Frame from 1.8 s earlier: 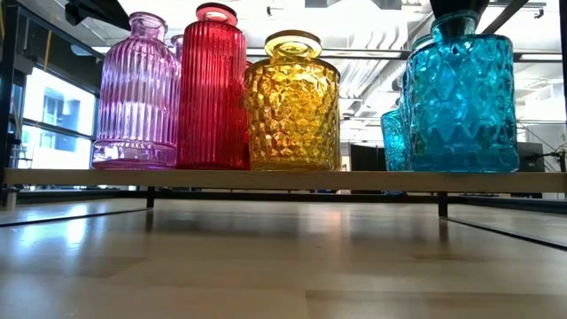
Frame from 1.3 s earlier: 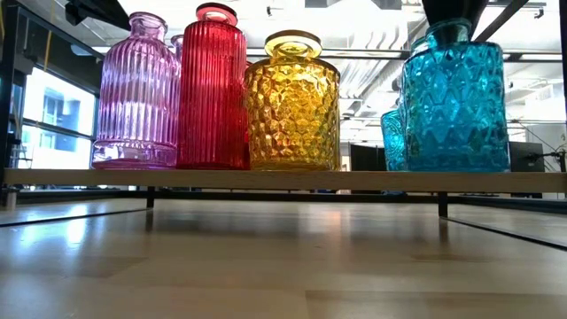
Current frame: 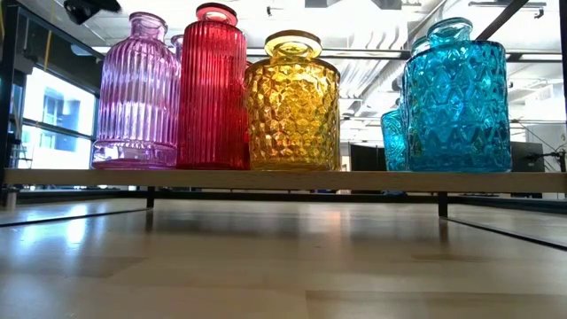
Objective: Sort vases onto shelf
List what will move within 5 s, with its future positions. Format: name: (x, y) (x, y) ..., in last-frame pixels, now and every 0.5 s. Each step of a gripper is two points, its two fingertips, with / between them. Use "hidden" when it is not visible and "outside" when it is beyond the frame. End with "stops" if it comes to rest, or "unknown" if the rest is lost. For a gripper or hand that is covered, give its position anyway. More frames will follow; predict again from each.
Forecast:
robot's left gripper: (126, 16)/(126, 16) (96, 1)/(96, 1) (60, 2)/(60, 2) (89, 31)/(89, 31) (86, 30)/(86, 29) (88, 35)/(88, 35) (92, 41)/(92, 41) (91, 21)/(91, 21) (154, 41)/(154, 41) (160, 52)/(160, 52) (117, 55)/(117, 55)

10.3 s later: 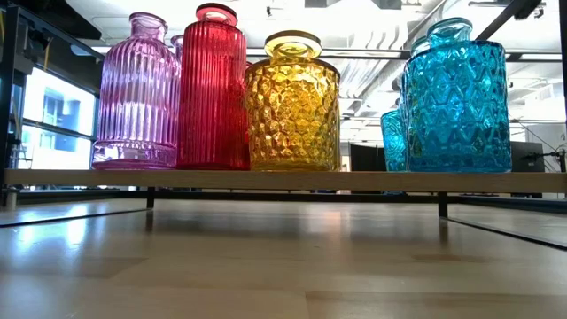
blue diamond-patterned glass vase: (457, 102) (457, 102) (457, 102) (457, 102) (459, 102) (486, 98) (504, 96) stops
robot's left gripper: (102, 37)/(102, 37) (103, 37)/(103, 37) (139, 51)/(139, 51) (161, 77)/(161, 77) (159, 89)/(159, 89) (149, 91)/(149, 91) stops
robot's right gripper: outside (474, 6)/(474, 6) (458, 25)/(458, 25) (445, 49)/(445, 49) (434, 81)/(434, 81) (436, 89)/(436, 89) stops

